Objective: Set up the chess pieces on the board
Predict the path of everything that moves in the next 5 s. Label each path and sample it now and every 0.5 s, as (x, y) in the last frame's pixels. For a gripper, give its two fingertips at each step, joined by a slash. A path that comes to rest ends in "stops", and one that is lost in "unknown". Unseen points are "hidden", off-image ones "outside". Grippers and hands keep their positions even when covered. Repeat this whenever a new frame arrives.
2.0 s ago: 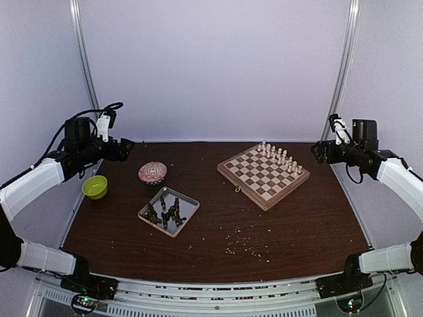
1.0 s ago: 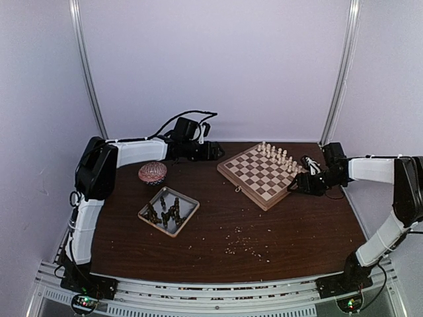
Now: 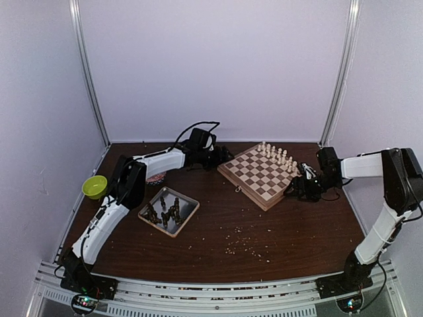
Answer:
wooden chessboard with white pieces: (263, 175) (265, 176) (267, 178) (267, 180) (262, 181) (261, 181) (262, 181) (262, 190) (261, 201) (264, 214) (263, 219)
robot's left gripper: (221, 165)/(234, 158) (226, 169)/(238, 164) (232, 177)/(243, 174) (228, 183)/(240, 183) (232, 201)/(244, 204) (222, 162)/(237, 162) (226, 177)/(234, 176) (228, 184)/(233, 183) (224, 205)/(229, 205) (222, 229)/(227, 231) (215, 221)/(223, 228)
robot's right gripper: (284, 194)/(297, 198) (284, 191)/(297, 196) (286, 194)/(300, 198) (286, 201)/(300, 203) (281, 210)/(295, 210) (288, 191)/(303, 193) (291, 193)/(303, 195) (294, 190)/(302, 191) (294, 200)/(301, 200) (296, 213)/(302, 212) (302, 204)/(309, 204)

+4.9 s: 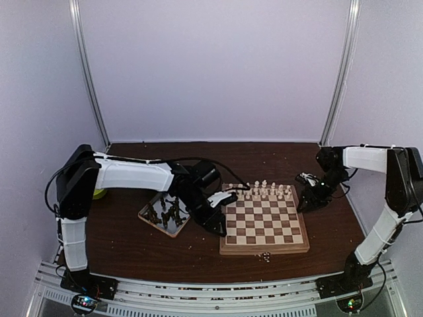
dark chess bishop: (163, 202) (163, 202) (163, 202) (163, 202) (163, 202) (163, 202) (165, 193) (195, 196) (229, 219) (247, 232) (251, 235)
robot's left gripper: (217, 230)/(225, 235) (174, 188)/(186, 195) (157, 187)/(169, 193) (158, 192)/(166, 196) (161, 198)/(166, 201) (162, 199)/(165, 200) (164, 193)/(166, 194) (203, 191)/(205, 193) (233, 222)/(234, 225) (252, 233)/(252, 236) (251, 222)/(250, 236)
robot's right gripper: (298, 211)/(306, 211) (300, 177)/(306, 175) (296, 177)/(300, 174) (294, 169)/(299, 165) (294, 171)/(299, 167) (294, 171)/(299, 167) (294, 171)/(299, 167) (294, 171)/(299, 167) (294, 171)/(299, 167) (294, 173)/(299, 169) (293, 175)/(298, 171)

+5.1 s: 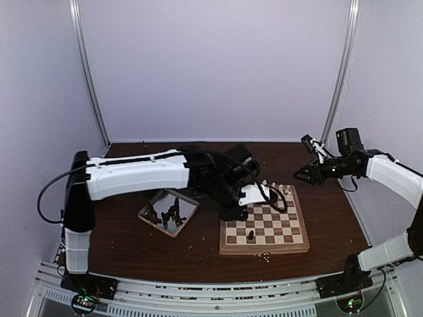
robot's left gripper: (243, 204)/(244, 220) (158, 155)/(173, 169) (158, 152)/(174, 165) (159, 153)/(175, 165) (161, 154)/(176, 167) (162, 155)/(177, 168) (163, 156)/(178, 169) (163, 156)/(178, 168) (163, 157)/(178, 170) (155, 167)/(169, 176) (141, 185)/(152, 190)
robot's right gripper: (294, 176)/(299, 171) (267, 203)/(269, 191) (256, 235)/(255, 222) (252, 241)/(251, 230) (252, 244)/(250, 234) (251, 246)/(250, 235) (252, 246)/(250, 236) (252, 248)/(251, 238) (254, 236)/(253, 223) (277, 199)/(281, 188) (276, 197)/(279, 186)

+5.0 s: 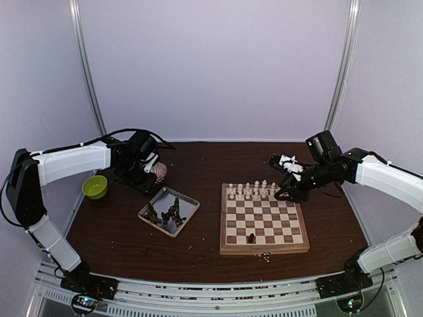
dark chess pawn: (150, 207) (150, 207) (150, 207) (150, 207) (151, 208) (154, 207) (170, 202) (186, 191) (220, 201) (231, 224) (229, 227)
robot's left gripper: (141, 185)/(152, 190) (145, 193)/(153, 197) (148, 198)/(154, 201) (148, 200)/(153, 203) (148, 203)/(152, 205) (153, 204)/(155, 205) (170, 199)/(172, 200) (184, 189)/(186, 190) (218, 196)/(219, 197) (230, 221)/(230, 223) (230, 225)/(231, 227)

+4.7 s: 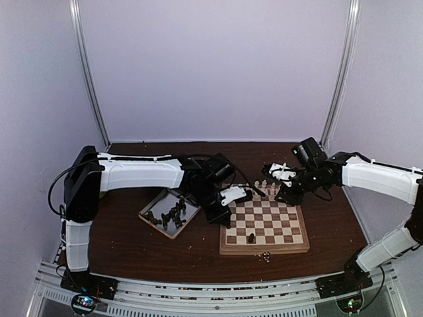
dark chess piece: (165, 219) (165, 219) (165, 219) (165, 219) (165, 219) (165, 219) (165, 219) (165, 219) (164, 219) (165, 214) (173, 209)
robot's left gripper: (227, 223)/(228, 224) (231, 225)/(232, 227) (231, 226)/(233, 230) (231, 227)/(233, 232) (232, 228)/(234, 233) (215, 216)/(219, 227) (161, 206)/(169, 214) (158, 213)/(164, 218) (164, 215)/(166, 217) (162, 211)/(164, 213) (170, 211)/(171, 212)
robot's right gripper: (275, 200)/(281, 189) (275, 201)/(281, 190) (276, 202)/(281, 192) (276, 203)/(281, 193) (275, 204)/(280, 193) (275, 204)/(280, 194) (275, 205)/(280, 194) (275, 206)/(280, 195) stops

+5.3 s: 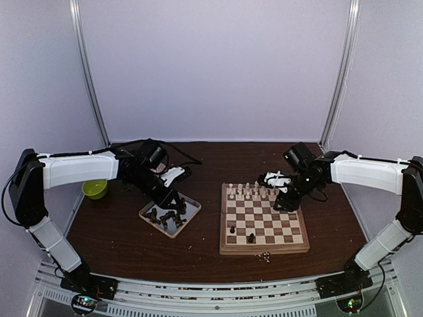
dark chess piece: (180, 208) (231, 205) (237, 212) (235, 214) (233, 215) (233, 215) (233, 215) (233, 215) (258, 202) (277, 217) (275, 233)
robot's left gripper: (180, 207)/(182, 208) (231, 201)/(232, 203) (239, 209)/(240, 211) (235, 210)/(238, 215) (218, 171)/(226, 182) (180, 142)/(192, 147) (173, 134)/(186, 140) (173, 134)/(187, 140) (174, 136)/(188, 142) (176, 140)/(189, 146) (177, 144)/(190, 150)
robot's right gripper: (275, 209)/(279, 198) (275, 206)/(280, 195) (277, 204)/(282, 194) (276, 204)/(281, 194) (273, 203)/(277, 193) (237, 198)/(239, 189) (231, 217)/(234, 208) (233, 215)/(234, 213) (255, 200)/(255, 198) (279, 222)/(280, 219) (274, 236)/(274, 233)

